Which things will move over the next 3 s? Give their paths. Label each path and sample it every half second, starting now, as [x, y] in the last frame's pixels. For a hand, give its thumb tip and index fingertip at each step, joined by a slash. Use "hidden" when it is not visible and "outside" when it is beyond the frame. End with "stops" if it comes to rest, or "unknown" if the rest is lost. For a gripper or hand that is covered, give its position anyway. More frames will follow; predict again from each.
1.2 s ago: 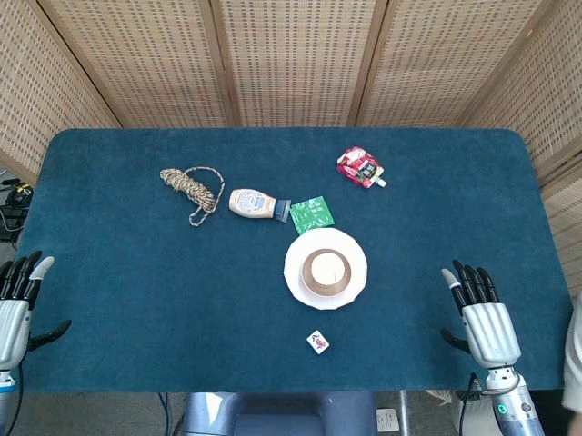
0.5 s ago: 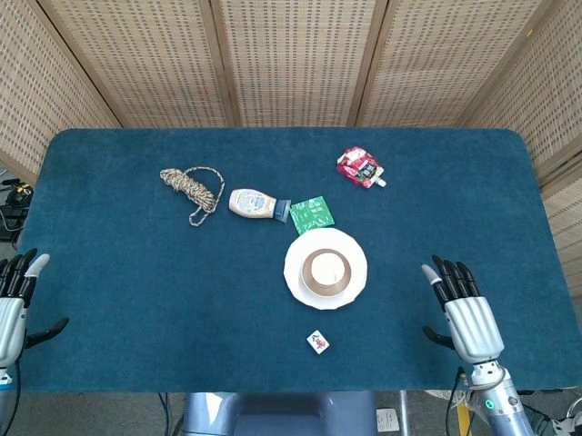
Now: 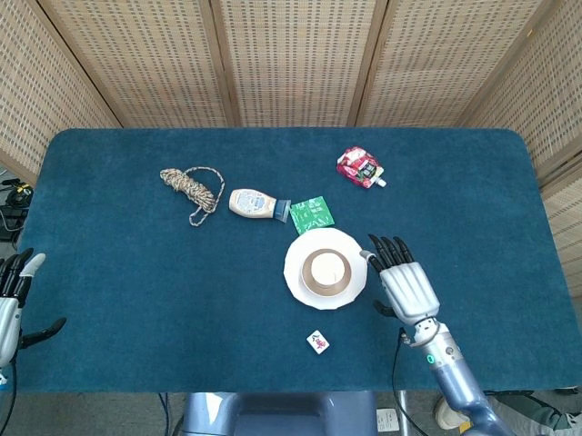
white paper cup: [327, 270] [327, 270] [326, 271] [321, 271] [357, 246] [401, 243] [420, 250]
right robot hand: [375, 302]/[361, 253] [343, 294]/[330, 249] [336, 290]/[325, 249] [331, 285]/[320, 246] [366, 263]/[360, 220] [409, 260]/[408, 217] [425, 272]/[426, 224]

